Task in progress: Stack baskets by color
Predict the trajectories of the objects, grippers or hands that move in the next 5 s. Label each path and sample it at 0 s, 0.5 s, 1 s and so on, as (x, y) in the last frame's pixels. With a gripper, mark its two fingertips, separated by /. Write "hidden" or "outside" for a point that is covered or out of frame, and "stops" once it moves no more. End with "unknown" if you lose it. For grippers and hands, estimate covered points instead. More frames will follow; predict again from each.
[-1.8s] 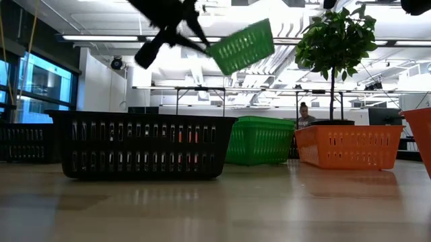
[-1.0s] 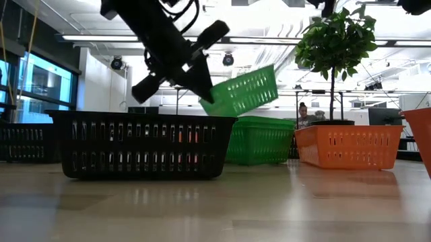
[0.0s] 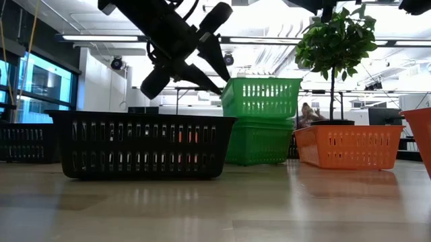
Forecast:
green plastic basket: (260, 98) (260, 98) (260, 98) (260, 98) (261, 98) (246, 116) (246, 116) (244, 120) (240, 129) stops
robot's left gripper: (222, 93)/(229, 83) (189, 81)/(202, 71) (177, 10)/(178, 8) outside (154, 14)/(154, 14) (154, 16)/(154, 16) (154, 17)/(154, 17) (154, 18)/(154, 18) (154, 18)/(154, 18) (154, 15)/(154, 15) (154, 12)/(154, 12)
robot's right gripper: outside outside (275, 34)/(277, 37) (283, 85)/(283, 85) (279, 99)/(279, 99) (252, 101)/(252, 101) (254, 73)/(254, 73) (247, 105)/(247, 105) (242, 53)/(242, 53) (246, 8)/(246, 8) (252, 19)/(252, 19)

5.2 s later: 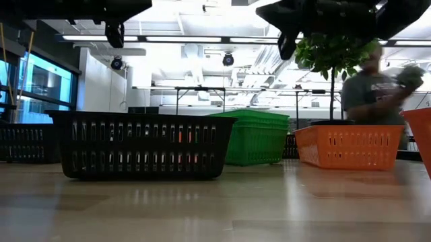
black plastic basket: (141, 145) (141, 145) (141, 145) (141, 145) (141, 145) (141, 145) (141, 145) (141, 140) (137, 64) (114, 8) (104, 1)
robot's left gripper: (153, 4)/(153, 4) (152, 7)/(152, 7) (152, 8)/(152, 8) (152, 10)/(152, 8) (148, 31)/(141, 15) (166, 82)/(157, 71) (156, 147)/(150, 149) (151, 159)/(150, 159) (144, 107)/(144, 107) (136, 12)/(136, 12) outside
robot's right gripper: (255, 12)/(255, 12) (255, 11)/(255, 11) (255, 12)/(255, 12) (255, 13)/(255, 13) (254, 14)/(254, 14) (254, 14)/(254, 14) (254, 16)/(254, 16) (254, 17)/(254, 17) (254, 17)/(254, 17) (253, 21)/(253, 21) outside

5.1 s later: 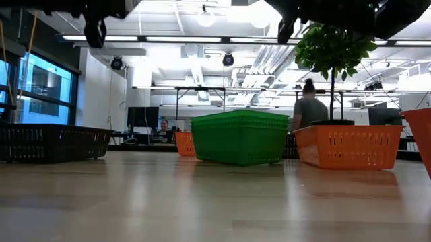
black plastic basket: (102, 1) (104, 1) (97, 22) (78, 69) (62, 94) (53, 105) (59, 102) (62, 83) (46, 80) (57, 92) (67, 103)
black plastic basket: (47, 143) (47, 143) (47, 143) (47, 143) (47, 143) (46, 143) (41, 143) (38, 143) (40, 143) (49, 143) (57, 143)
robot's left gripper: (136, 3)/(136, 3) (136, 8)/(136, 8) (110, 37)/(110, 37) (60, 85)/(60, 85) (46, 100)/(46, 100) (39, 107)/(39, 107) (49, 113)/(49, 113) (55, 95)/(55, 95) (2, 82)/(2, 82) (14, 93)/(14, 93) (45, 104)/(45, 104)
robot's right gripper: outside outside outside outside (255, 0)/(255, 0) (255, 1)/(255, 1) (255, 1)/(255, 1) (254, 1)/(254, 1) (253, 4)/(253, 4) stops

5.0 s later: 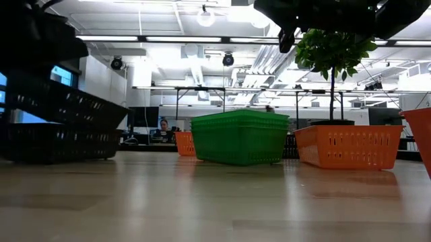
black plastic basket: (67, 103) (72, 87) (75, 83) (72, 94) (70, 106) (66, 124) (62, 136) stops
robot's left gripper: (45, 104)/(45, 104) (67, 88)/(67, 88) (65, 90)/(65, 90) (57, 100)/(57, 100) (55, 111)/(55, 111) (48, 115)/(50, 115) (48, 102)/(64, 99) (115, 4)/outside outside outside outside
robot's right gripper: (253, 5)/(253, 5) (253, 5)/(253, 5) (253, 7)/(253, 7) (253, 7)/(253, 7) (253, 8)/(253, 8) (253, 7)/(253, 7) (253, 7)/(253, 7) outside outside outside (250, 49)/(250, 49)

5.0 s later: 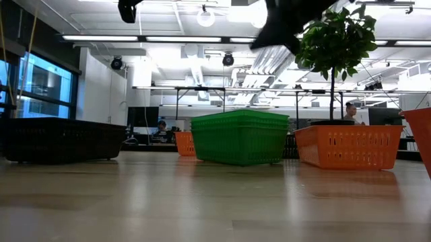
black plastic basket: (286, 146) (286, 146) (286, 146) (286, 146) (286, 146) (279, 107) (267, 43) (256, 9) (244, 20) (210, 34) (153, 55)
robot's right gripper: (250, 49)/(250, 49) (284, 95)/(293, 98) (305, 128)/(326, 132) (303, 136)/(323, 141) (302, 148)/(317, 152) (312, 138)/(313, 138) (283, 64)/(283, 64) (264, 23)/(264, 23) (261, 29)/(261, 29) (234, 54)/(234, 54) (152, 66)/(152, 66)

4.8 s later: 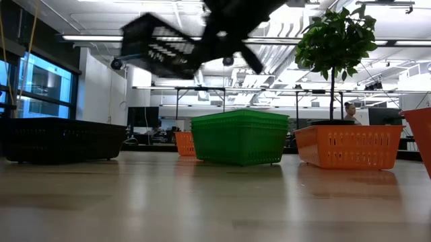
black plastic basket: (61, 137) (72, 138) (83, 138) (94, 138) (98, 138) stops
black plastic basket: (61, 143) (72, 143) (83, 144) (94, 144) (98, 144) stops
black plastic basket: (162, 47) (138, 68) (113, 89) (89, 110) (97, 109) (98, 108) (100, 112) (102, 105) (103, 99) (100, 94) (102, 91)
robot's right gripper: (189, 63)/(189, 63) (113, 82)/(113, 82) (93, 106)/(93, 106) (123, 119)/(123, 119) (131, 112)/(131, 112) (134, 110)/(134, 110) (137, 112)/(137, 112) (141, 101)/(141, 101) (140, 101)/(140, 101) (137, 99)/(137, 99) (136, 95)/(136, 95)

